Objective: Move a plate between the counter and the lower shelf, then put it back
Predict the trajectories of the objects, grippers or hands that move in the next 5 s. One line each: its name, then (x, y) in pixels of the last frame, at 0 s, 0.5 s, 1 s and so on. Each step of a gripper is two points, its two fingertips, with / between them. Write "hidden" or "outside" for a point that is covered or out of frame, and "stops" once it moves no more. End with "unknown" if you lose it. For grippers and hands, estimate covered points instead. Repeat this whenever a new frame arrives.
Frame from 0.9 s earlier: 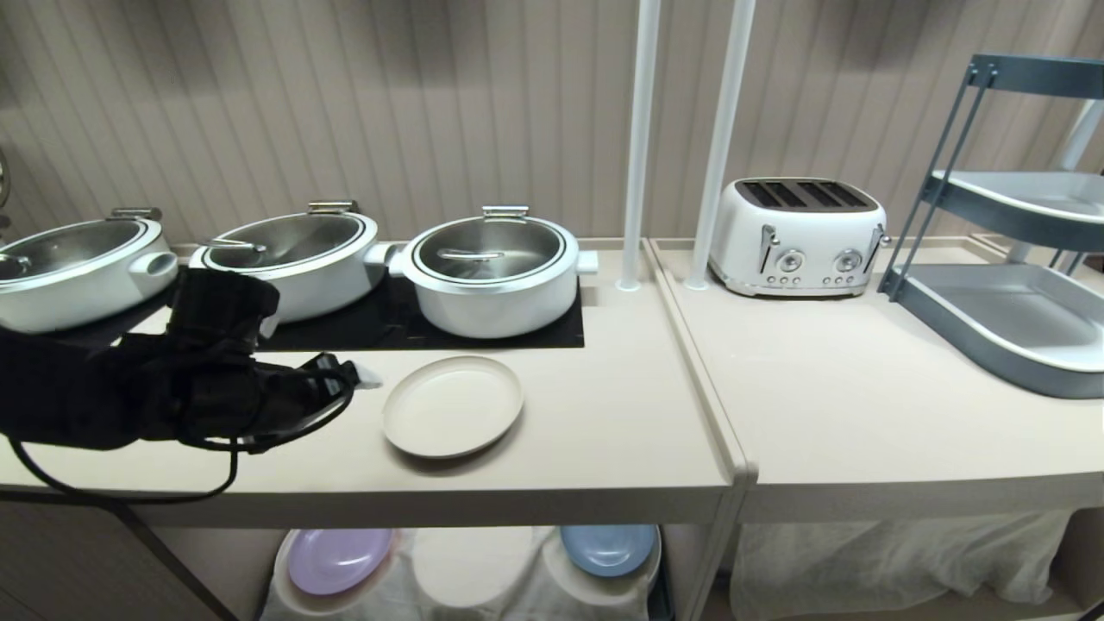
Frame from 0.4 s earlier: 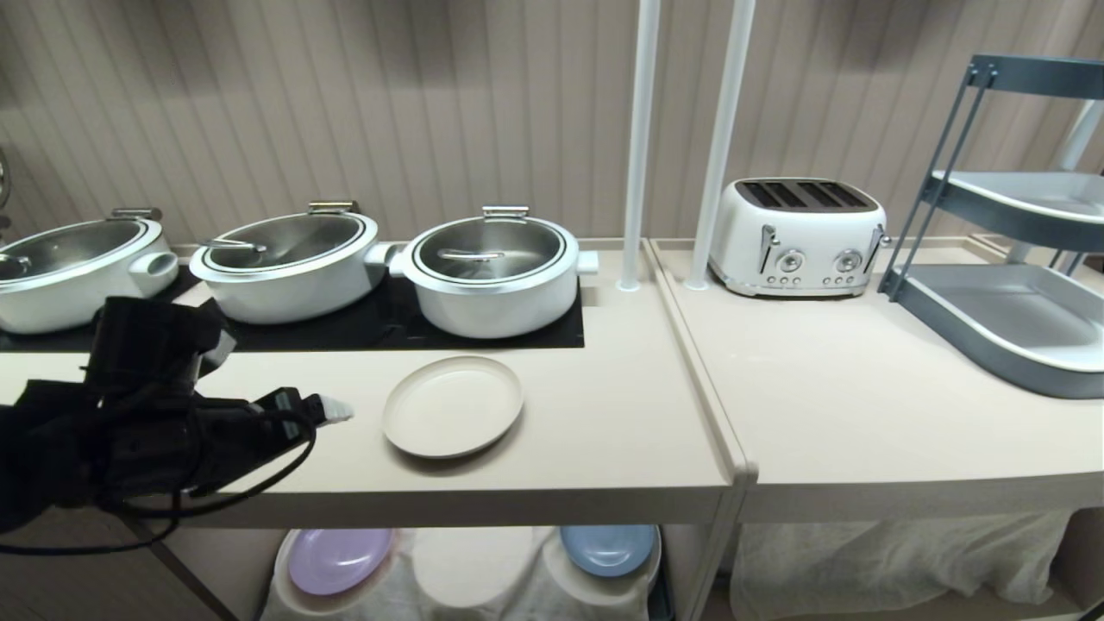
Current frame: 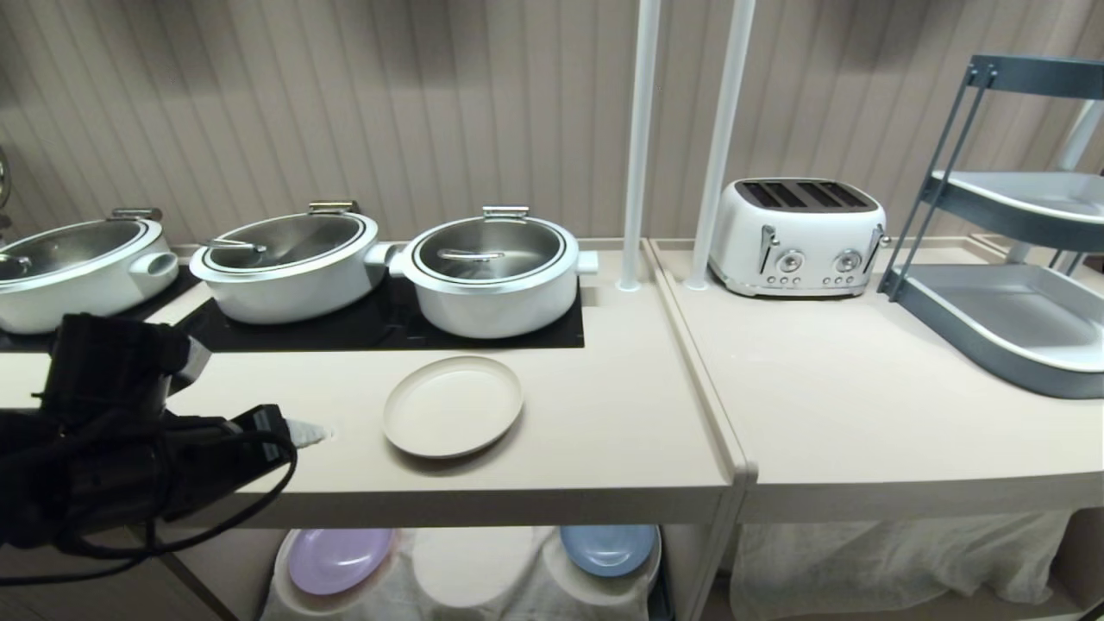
robot's left gripper: (264, 466)/(322, 435) (271, 454)/(273, 452) (216, 461)/(219, 459) (120, 505)/(124, 504) (81, 607)/(85, 607) outside outside stops

